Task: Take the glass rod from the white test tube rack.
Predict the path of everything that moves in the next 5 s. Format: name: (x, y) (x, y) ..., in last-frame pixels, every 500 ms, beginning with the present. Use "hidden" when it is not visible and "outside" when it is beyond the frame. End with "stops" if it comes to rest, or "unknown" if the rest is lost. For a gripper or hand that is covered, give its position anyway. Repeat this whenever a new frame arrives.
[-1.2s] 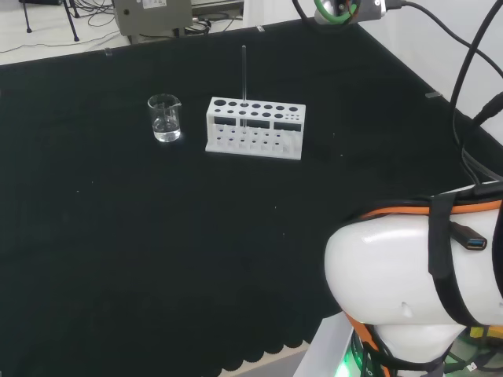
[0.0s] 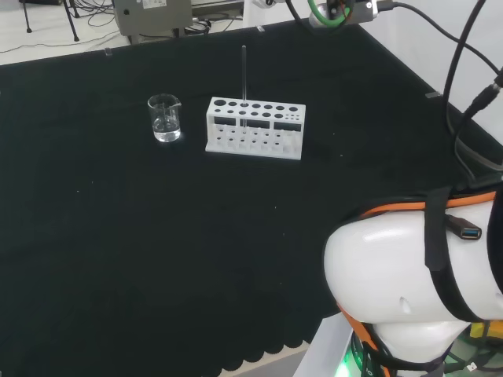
robot's hand: outside outside outside outside outside outside outside outside (231, 5) (230, 14) (228, 24)

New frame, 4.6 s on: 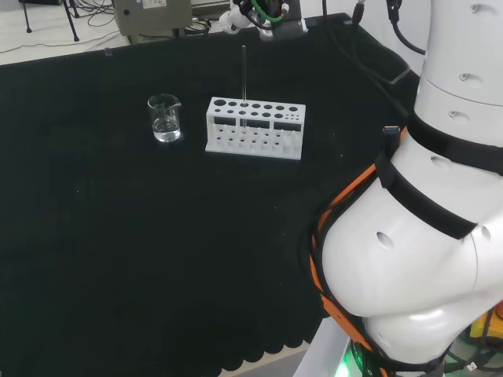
glass rod: (244, 90) (244, 90) (244, 90) (244, 90) (244, 90) (244, 90) (244, 89) (242, 85) (239, 74) (237, 62) (237, 53)
robot's hand: (230, 16) (228, 25) (228, 30) (227, 37) (231, 42) (238, 46) (238, 50) (234, 50) (232, 35) (232, 16) outside

